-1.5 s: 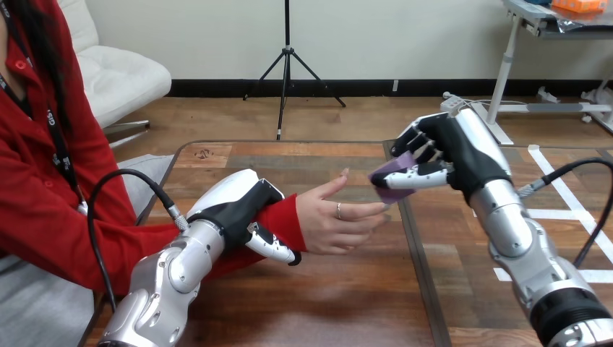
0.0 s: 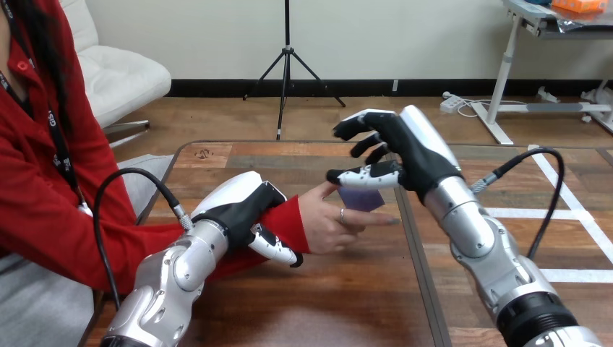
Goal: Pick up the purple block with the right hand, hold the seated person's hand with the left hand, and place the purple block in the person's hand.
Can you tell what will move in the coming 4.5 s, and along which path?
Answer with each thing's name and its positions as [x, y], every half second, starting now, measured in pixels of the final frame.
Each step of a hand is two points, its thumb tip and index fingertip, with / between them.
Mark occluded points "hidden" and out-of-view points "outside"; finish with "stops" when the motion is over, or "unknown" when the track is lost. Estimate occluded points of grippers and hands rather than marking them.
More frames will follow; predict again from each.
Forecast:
purple block: [360, 192] [359, 190] [360, 193] [359, 189] [361, 187] [360, 181] [356, 174] [350, 170] [296, 178] hidden
left robot hand: [299, 262]/[288, 207] [300, 260]/[288, 206] [299, 260]/[288, 205] [298, 257]/[288, 202] [299, 255]/[289, 198] [311, 236]/[301, 176] [342, 204]/[322, 135] [373, 173]/[348, 89] [397, 153]/[375, 32] [397, 150]/[374, 25]
right robot hand: [329, 176]/[335, 133] [312, 181]/[322, 150] [304, 182]/[316, 155] [302, 179]/[313, 151] [301, 186]/[308, 150] [295, 171]/[306, 150] [318, 152]/[319, 133] [344, 136]/[335, 118] [388, 131]/[362, 105] [403, 155]/[378, 110]
person's hand: [345, 176]/[397, 220] [344, 176]/[397, 216] [344, 179]/[396, 221] [344, 176]/[397, 218] [346, 175]/[397, 215] [347, 171]/[392, 207] [350, 165]/[382, 195] [346, 162]/[369, 190] [295, 175]/[312, 202] outside

